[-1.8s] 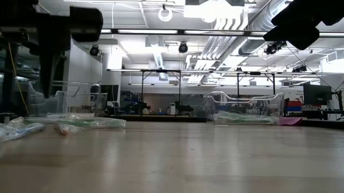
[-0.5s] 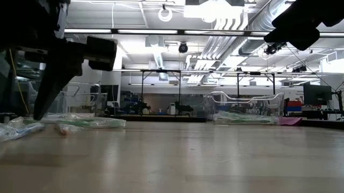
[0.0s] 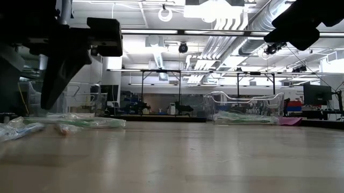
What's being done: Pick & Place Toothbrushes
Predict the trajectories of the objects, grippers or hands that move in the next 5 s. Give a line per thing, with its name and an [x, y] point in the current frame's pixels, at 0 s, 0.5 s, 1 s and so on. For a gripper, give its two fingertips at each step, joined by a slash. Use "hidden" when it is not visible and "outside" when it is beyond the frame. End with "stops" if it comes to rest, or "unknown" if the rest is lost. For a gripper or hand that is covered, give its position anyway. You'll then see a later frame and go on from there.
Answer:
wrapped blue toothbrush: [21, 132] [26, 130] [28, 131] [28, 131] [28, 131] [35, 132] [50, 132] [58, 133] [46, 134] [44, 135] [38, 135]
wrapped reddish toothbrush: [8, 128] [10, 128] [15, 127] [15, 127] [15, 127] [13, 129] [12, 131] [12, 131] [12, 131] [11, 131] [8, 131]
translucent plastic container: hidden [2, 121] [4, 103] [4, 103] [5, 103] [5, 103] [5, 103] [5, 103] [4, 102] [2, 100] hidden
robot's left gripper: [52, 103]/[13, 105] [62, 129]/[30, 131] [81, 108]/[47, 112] [89, 86]/[64, 86] [67, 106]/[50, 105] [49, 127]/[41, 127] [59, 118]/[52, 119] [75, 115]/[53, 117] [72, 114]/[46, 116] [68, 125]/[41, 127] [64, 126]/[37, 127]
robot's right gripper: [273, 26]/[266, 40] [273, 28]/[266, 41] [273, 28]/[266, 41] [274, 28]/[267, 41] [274, 29]/[267, 42] [274, 29]/[267, 42] [274, 29]/[267, 42] [274, 29]/[267, 42] [274, 30]/[267, 43] [270, 50]/[264, 59] [268, 42]/[262, 53]

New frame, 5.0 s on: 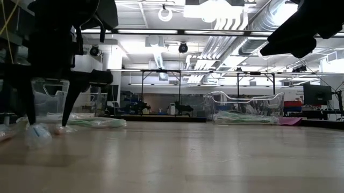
wrapped blue toothbrush: [38, 135] [37, 133] [37, 133] [38, 133] [31, 135] [28, 133] [37, 120] hidden hidden hidden hidden
robot's left gripper: [64, 126]/[37, 127] [66, 114]/[40, 114] [53, 120]/[25, 119] [48, 120]/[32, 119] [43, 128]/[28, 127] [32, 126]/[29, 126] [39, 89]/[38, 89] [15, 41]/[15, 41] outside outside outside

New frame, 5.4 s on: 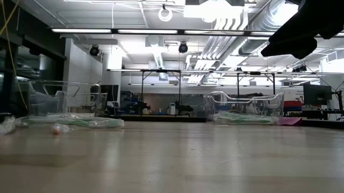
wrapped orange toothbrush: [61, 129] [61, 129] [61, 129] [61, 129] [61, 129] [61, 129] [61, 129] [61, 129] [54, 129] [44, 129] [33, 130]
robot's left gripper: outside outside outside [37, 61]/[25, 66] [57, 69]/[47, 74] [53, 99]/[42, 103] [58, 103]/[48, 107] [47, 113]/[36, 118] [48, 112]/[38, 117] [41, 122]/[31, 128] [39, 124]/[34, 126]

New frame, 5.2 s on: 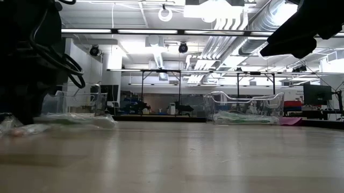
wrapped green toothbrush: [66, 121] [101, 88] [137, 56] [172, 36] [177, 33] [178, 34] [178, 35] [178, 41] [203, 39] [220, 50] [231, 70]
robot's left gripper: [38, 125]/[36, 126] [56, 106]/[54, 107] [101, 66]/[100, 67] [146, 60]/[146, 61] [160, 62]/[160, 62] [163, 66]/[162, 66] [163, 66]/[162, 67] [162, 68]/[160, 69] [147, 70]/[142, 75] [137, 70]/[132, 74] [137, 70]/[132, 74]
robot's right gripper: [268, 43]/[262, 54] [267, 43]/[261, 53] [254, 42]/[251, 53] [218, 46]/[218, 53] [196, 42]/[198, 48] [188, 25]/[190, 33] [178, 9]/[179, 17] [179, 21]/[179, 22] [195, 29]/[195, 29] [229, 34]/[229, 34] [234, 59]/[234, 60]

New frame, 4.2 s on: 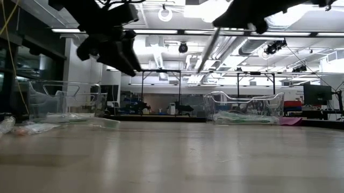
wrapped green toothbrush: [213, 39] [225, 58] [234, 75] [236, 83] [239, 96] [235, 105] [232, 114] stops
robot's left gripper: [140, 69]/[135, 74] [137, 70]/[132, 74] [137, 70]/[132, 74] [137, 70]/[132, 74] [137, 71]/[132, 74] [137, 71]/[132, 74] [137, 71]/[132, 74] [131, 75]/[126, 79] [107, 97]/[97, 103] [104, 105]/[92, 110] [102, 108]/[91, 112]
robot's right gripper: [211, 23]/[211, 23] [233, 44]/[233, 44] [235, 66]/[236, 67] [236, 72]/[237, 73] [235, 72]/[241, 76] [234, 72]/[241, 75] [233, 71]/[240, 75] [223, 59]/[228, 64] [234, 45]/[237, 52] [238, 38]/[240, 46] [235, 39]/[237, 47]

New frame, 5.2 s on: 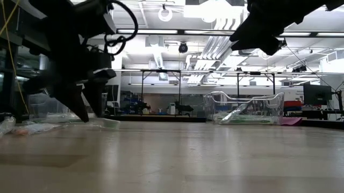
wrapped green toothbrush: [87, 123] [84, 124] [92, 113] [111, 92] [139, 65] [157, 44] [158, 31] [160, 18] [160, 12] [155, 11] [164, 19]
wrapped orange toothbrush: [34, 129] [43, 127] [58, 127] [73, 128] stops
robot's left gripper: [101, 114]/[90, 118] [97, 125]/[90, 127] [103, 120]/[102, 121] [125, 88]/[124, 89] [159, 51]/[158, 51] [172, 26]/[171, 27] outside outside outside outside outside
robot's right gripper: [230, 40]/[231, 48] [219, 43]/[221, 51] [212, 49]/[214, 57] [210, 54]/[212, 62] [208, 54]/[212, 60] [190, 56]/[195, 61] [177, 40]/[182, 44] [158, 17]/[164, 26] [157, 11]/[159, 17] [158, 10]/[158, 10] [158, 20]/[158, 20]

